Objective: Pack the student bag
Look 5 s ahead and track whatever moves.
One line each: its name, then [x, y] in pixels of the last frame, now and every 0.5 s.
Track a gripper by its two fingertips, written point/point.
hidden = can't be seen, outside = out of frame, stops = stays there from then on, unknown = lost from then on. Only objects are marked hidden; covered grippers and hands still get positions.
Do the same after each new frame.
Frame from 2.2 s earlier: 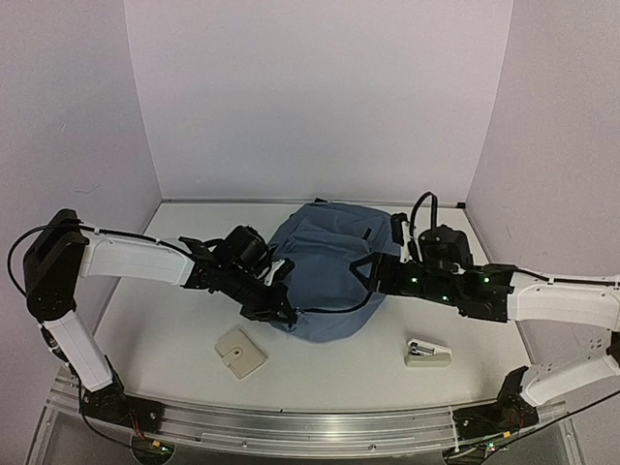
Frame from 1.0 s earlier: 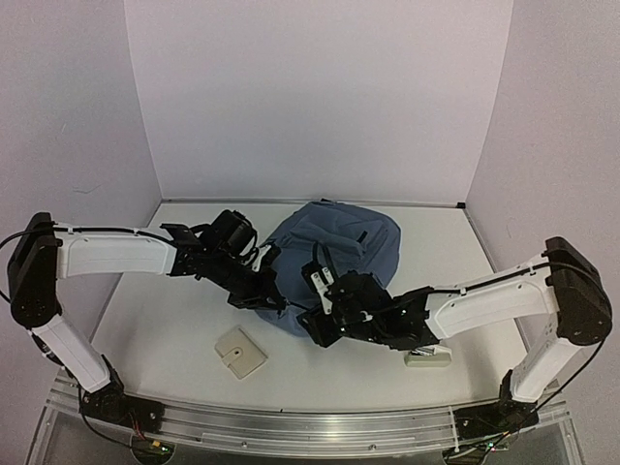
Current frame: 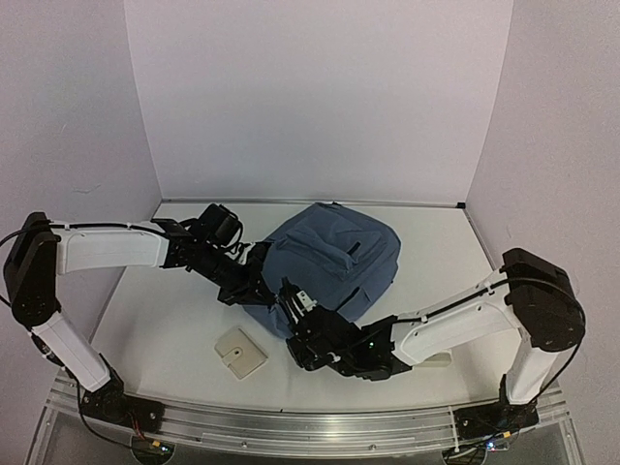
blue backpack: [325, 267] [325, 270] [313, 268] [300, 266] [298, 265] [298, 265] [298, 266] [304, 268] [306, 274] stops
robot's left gripper: [273, 300]/[273, 300] [270, 302]/[271, 302] [255, 291]/[255, 291] [215, 279]/[215, 279] [196, 254]/[221, 242] [215, 232]/[241, 230] [234, 244]/[235, 244] [244, 269]/[244, 268] [244, 308]/[247, 307] [230, 307]/[240, 303] [225, 295]/[235, 291]
robot's right gripper: [291, 329]/[291, 329] [298, 327]/[298, 327] [290, 334]/[303, 326] [315, 251]/[357, 248] [322, 237]/[361, 235] [348, 274]/[383, 284] [335, 283]/[366, 297] [353, 262]/[379, 276] [374, 215]/[404, 226] [286, 257]/[323, 250] [263, 304]/[297, 287]

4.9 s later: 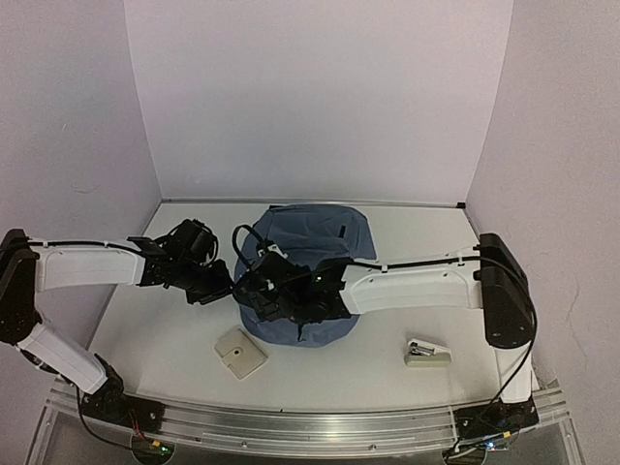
robot's left gripper: [224, 294]/[235, 289] [233, 297]/[233, 297] [232, 301]/[232, 301] [231, 303]/[231, 303] [231, 297]/[231, 297] [229, 293]/[229, 293] [230, 306]/[230, 306] [223, 308]/[235, 303] [250, 286]/[269, 282] [285, 314]/[297, 314] [335, 328]/[345, 330]
robot's right gripper: [261, 296]/[295, 281] [269, 314]/[299, 296] [290, 298]/[300, 295] [280, 276]/[294, 273] [263, 294]/[294, 285] [286, 289]/[296, 287] [300, 269]/[300, 269] [294, 249]/[307, 250] [332, 277]/[366, 286] [341, 295]/[356, 305] [350, 280]/[350, 280]

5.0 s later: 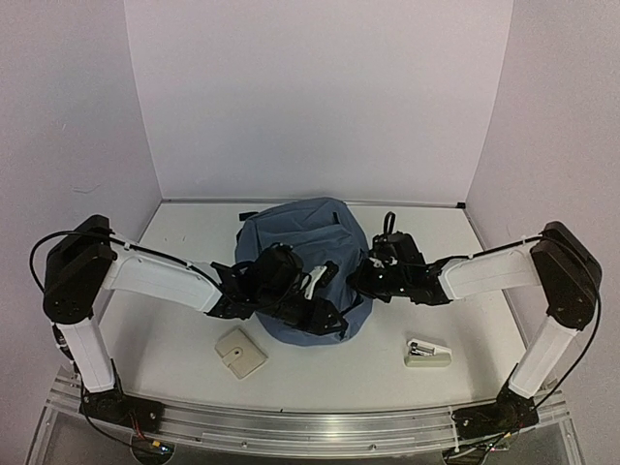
robot's left gripper: [337, 326]/[347, 328] [313, 311]/[333, 314] [312, 322]/[326, 323] [320, 329]/[325, 329] [318, 333]/[318, 333] [320, 338]/[320, 338] [305, 317]/[319, 318] [277, 310]/[298, 311] [256, 296]/[280, 296] [296, 321]/[314, 328] [308, 329]/[315, 332]
robot's right gripper: [351, 279]/[351, 279] [365, 248]/[384, 258] [344, 314]/[357, 316] [341, 327]/[350, 328] [337, 332]/[337, 332] [324, 343]/[324, 343] [328, 324]/[328, 324] [307, 321]/[307, 321] [280, 303]/[304, 305] [345, 287]/[372, 298] [351, 304]/[377, 316]

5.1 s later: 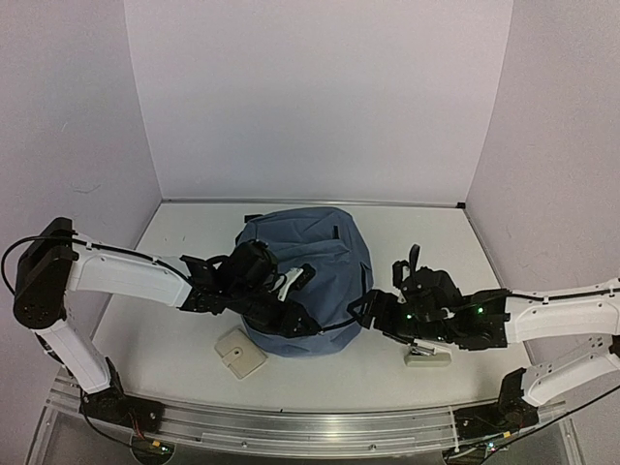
robot's left gripper: [309, 329]/[316, 332] [312, 325]/[322, 328] [315, 319]/[321, 321] [318, 319]/[319, 319] [305, 313]/[306, 313] [299, 310]/[299, 310] [285, 307]/[285, 307] [267, 301]/[267, 301] [249, 295]/[249, 295] stops
robot's right gripper: [349, 309]/[374, 321] [329, 319]/[352, 332] [329, 321]/[344, 330] [337, 325]/[338, 325] [335, 316]/[336, 316] [335, 312]/[336, 312] [337, 312]/[337, 313] [339, 312]/[340, 313] [343, 307]/[357, 314] [298, 275]/[325, 266] [265, 318]/[282, 303]

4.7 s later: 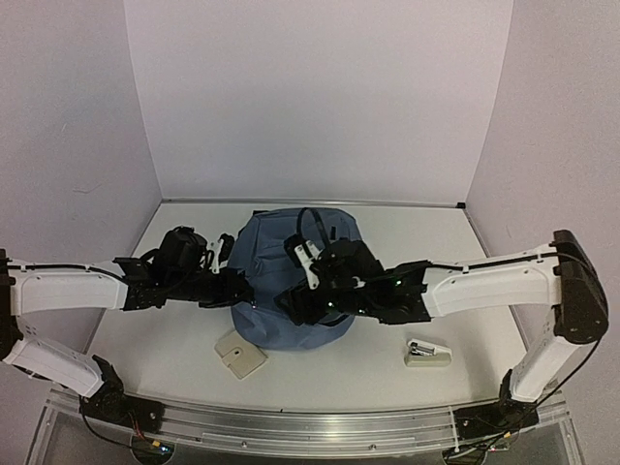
blue backpack: [297, 278] [298, 278] [298, 278] [300, 280] [300, 282] [300, 283] [301, 284] [302, 285] [302, 286] [303, 290] [303, 292]
robot's left gripper: [252, 292]/[252, 292] [250, 294]/[250, 294] [244, 295]/[244, 295] [248, 293]/[248, 292] [250, 286]/[250, 286] [240, 280]/[240, 280] [237, 280]/[237, 280] [219, 272]/[220, 272] [227, 268]/[228, 268] [216, 254]/[223, 250] [187, 245]/[205, 232]
robot's right gripper: [277, 301]/[301, 286] [258, 315]/[271, 303] [261, 312]/[261, 312] [269, 314]/[269, 314] [277, 309]/[277, 309] [279, 310]/[279, 310] [282, 314]/[282, 314] [286, 322]/[286, 321] [288, 324]/[288, 324] [283, 340]/[288, 337] [265, 364]/[297, 340]

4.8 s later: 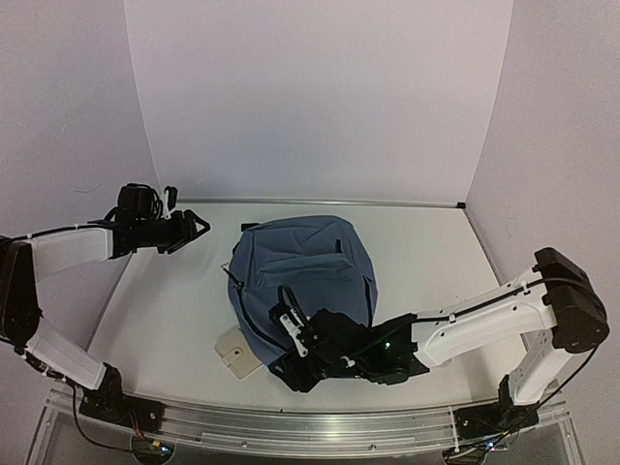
beige wallet: [240, 353] [240, 353] [240, 353] [232, 348] [217, 339] stops
robot's left gripper: [192, 236]/[208, 227] [202, 268]/[222, 254] [232, 316]/[255, 302] [248, 309]/[248, 308] [255, 261]/[255, 260] [232, 222]/[253, 216] [206, 286]/[233, 274] [214, 307]/[227, 299] [224, 288]/[224, 288] [227, 244]/[228, 243] [190, 221]/[219, 210]
robot's right gripper: [271, 367]/[288, 353] [271, 324]/[312, 304] [345, 278]/[383, 276] [351, 287]/[354, 287] [335, 293]/[335, 293] [288, 297]/[317, 296] [356, 238]/[390, 242] [361, 257]/[381, 258] [370, 269]/[372, 270] [334, 311]/[336, 312] [306, 268]/[324, 269]

